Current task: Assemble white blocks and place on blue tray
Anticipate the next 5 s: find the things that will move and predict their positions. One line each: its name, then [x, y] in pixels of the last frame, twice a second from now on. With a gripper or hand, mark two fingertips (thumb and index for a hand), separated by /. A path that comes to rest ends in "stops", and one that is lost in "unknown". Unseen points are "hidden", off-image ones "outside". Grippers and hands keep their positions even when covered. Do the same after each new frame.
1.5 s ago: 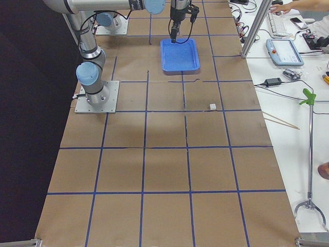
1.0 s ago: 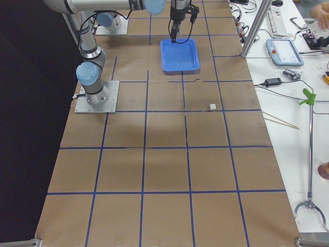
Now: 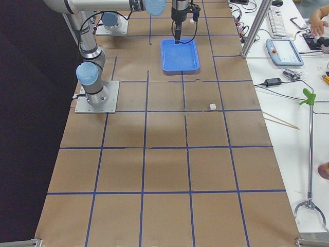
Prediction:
small white block: [192, 21] hidden hidden hidden hidden [192, 21] [188, 31] [182, 42] [180, 48] [178, 52] [177, 54]
robot's left gripper: outside [188, 5]/[187, 10] [192, 14]/[191, 19] [192, 17]/[191, 22] [191, 19]/[191, 21] [192, 19]/[191, 21] [188, 29]/[185, 31] [183, 40]/[179, 41] [181, 49]/[176, 49] [180, 53]/[175, 53] [182, 51]/[172, 52]
robot's right gripper: [177, 33]/[177, 44] [179, 37]/[185, 48] [180, 49]/[192, 57] [193, 67]/[209, 69] [212, 84]/[228, 82] [213, 97]/[228, 96] [207, 102]/[220, 102] [205, 105]/[218, 104] [206, 105]/[217, 104] [208, 106]/[217, 105] [211, 106]/[216, 105]

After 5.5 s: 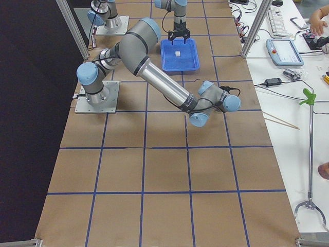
human hand: [312, 30]/[316, 35] [312, 30]/[316, 35] [311, 29]/[315, 35] [311, 29]/[315, 35] [310, 28]/[314, 34] [310, 28]/[314, 34] [310, 28]/[314, 34] outside outside outside [308, 22]/[316, 30]
robot's left gripper: [184, 42]/[172, 44] [180, 23]/[169, 24] [171, 0]/[159, 2] outside outside outside outside stops
robot's right gripper: [213, 104]/[218, 103] [209, 92]/[215, 92] [196, 74]/[201, 74] [185, 63]/[190, 63] [179, 55]/[184, 55] [177, 54]/[182, 54] stops

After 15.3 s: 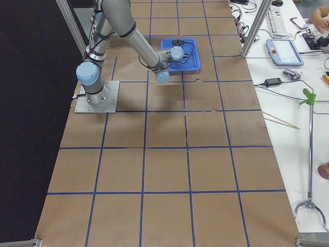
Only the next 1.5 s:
robot's right gripper: [172, 55]/[182, 56] [172, 55]/[183, 56] [175, 54]/[186, 55] [178, 51]/[189, 54]

